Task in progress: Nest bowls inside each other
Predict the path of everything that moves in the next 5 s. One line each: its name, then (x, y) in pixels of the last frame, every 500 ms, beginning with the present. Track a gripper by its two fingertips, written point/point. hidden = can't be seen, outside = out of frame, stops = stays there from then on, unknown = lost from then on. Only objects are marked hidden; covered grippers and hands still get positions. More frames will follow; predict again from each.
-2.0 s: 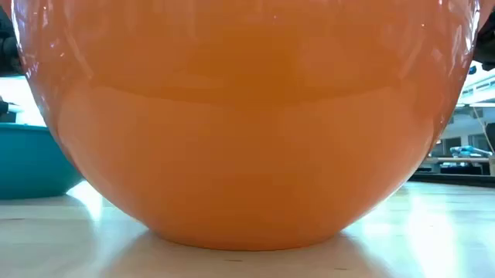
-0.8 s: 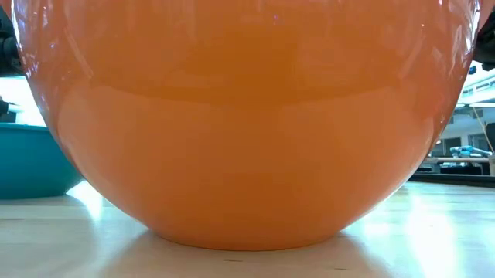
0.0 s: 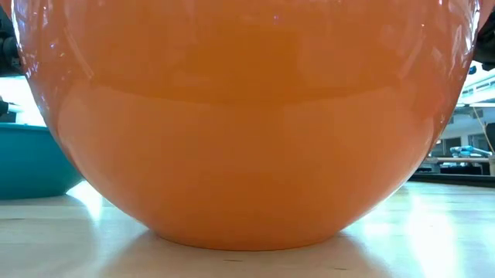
orange bowl: (246, 104) (246, 104) (246, 104) (246, 104) (246, 104) (246, 104) (246, 104) (246, 104) (246, 104) (236, 99) (207, 87)

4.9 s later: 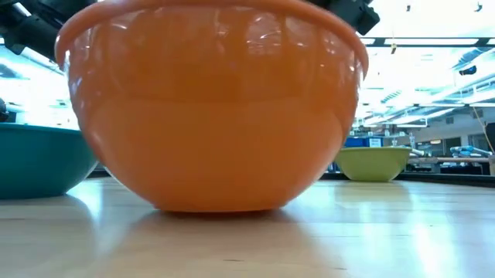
orange bowl: (212, 101) (188, 29) (220, 94) (240, 138) hidden hidden hidden hidden hidden hidden hidden
large red bowl: hidden (231, 154) (231, 154) (233, 154) (234, 154) (234, 154) (234, 154) (230, 154) (224, 154) (218, 154) (215, 154)
yellow-green bowl: (372, 164) (372, 164) (372, 164) (372, 164) (372, 164) (372, 164) (372, 164) (359, 164) (337, 163) (315, 163) (306, 163)
right gripper: (289, 83)/(295, 88) (255, 59)/(261, 63) (263, 95)/(267, 99) (263, 116)/(270, 119) (313, 124)/(324, 124) (364, 136)/(376, 134) (373, 148)/(383, 147) (361, 149)/(368, 149) (342, 143)/(347, 143) (323, 136)/(326, 138) (323, 140)/(330, 141)

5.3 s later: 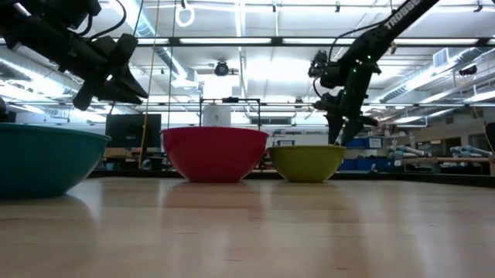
large red bowl: (215, 154) (215, 154) (219, 154) (235, 154) (242, 154) (249, 154) stops
yellow-green bowl: (306, 163) (306, 158) (299, 128) (267, 97) hidden hidden hidden hidden hidden hidden hidden
teal bowl: (27, 160) (27, 160) (27, 160) (27, 160) (27, 160) (27, 160) (27, 160) (27, 160) (71, 154) (145, 144) (208, 130)
left gripper: (142, 103)/(148, 97) (131, 141)/(140, 136) (150, 149)/(159, 144) (173, 150)/(181, 143) (157, 133)/(163, 126) (141, 116)/(146, 108) (120, 116)/(124, 109) (96, 127)/(100, 121) (107, 129)/(112, 124) (143, 126)/(149, 121) (180, 118)/(186, 114)
right gripper: (331, 146)/(343, 147) (329, 150)/(340, 154) (321, 123)/(325, 125) (289, 100)/(294, 104) (291, 99)/(298, 104) (293, 97)/(303, 104) (331, 96)/(341, 100) (394, 94)/(401, 95) (382, 91)/(390, 95) (320, 88)/(331, 97) (277, 85)/(290, 95)

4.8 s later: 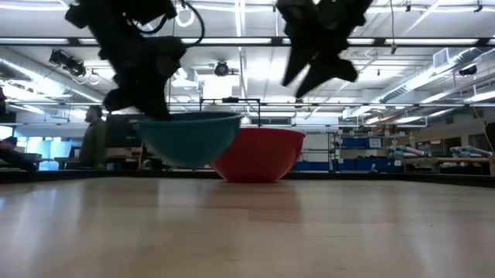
teal bowl: (189, 138) (236, 118) (258, 96) (261, 96) hidden hidden hidden hidden hidden hidden hidden
small red bowl: hidden hidden hidden hidden hidden hidden hidden hidden hidden (337, 86) (269, 119)
left gripper: (164, 124)/(171, 120) (204, 109)/(210, 104) (224, 84)/(231, 79) (217, 87)/(231, 80) (215, 94)/(225, 88) (217, 93)/(228, 85) (237, 77)/(248, 66) (249, 86)/(265, 70) (252, 89)/(268, 74) (239, 86)/(251, 76) (224, 86)/(234, 80)
right gripper: (283, 86)/(296, 98) (269, 83)/(280, 91) (277, 85)/(282, 91) (276, 105)/(281, 109) (278, 127)/(285, 132) (307, 97)/(319, 106) (424, 75)/(444, 90) outside outside (354, 77)/(359, 83) (276, 125)/(280, 129)

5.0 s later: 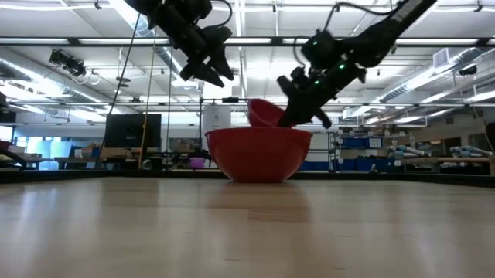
small red bowl: (269, 119) (268, 137) hidden hidden hidden hidden hidden hidden hidden hidden hidden
left gripper: (224, 86)/(234, 80) (217, 92)/(226, 86) (219, 95)/(229, 88) (230, 67)/(236, 53) (140, 31)/(144, 28) (134, 35)/(137, 31) (128, 39)/(130, 35) (128, 46)/(130, 42) (118, 38)/(120, 33) (121, 46)/(122, 42) (121, 48)/(123, 44)
right gripper: (276, 125)/(280, 129) (268, 122)/(280, 124) (279, 104)/(290, 113) (313, 51)/(318, 61) (386, 19)/(391, 21) (394, 15)/(397, 18) (402, 12)/(404, 15) (394, 33)/(396, 37) (407, 16)/(408, 20) (405, 34)/(407, 38) (405, 34)/(407, 38)

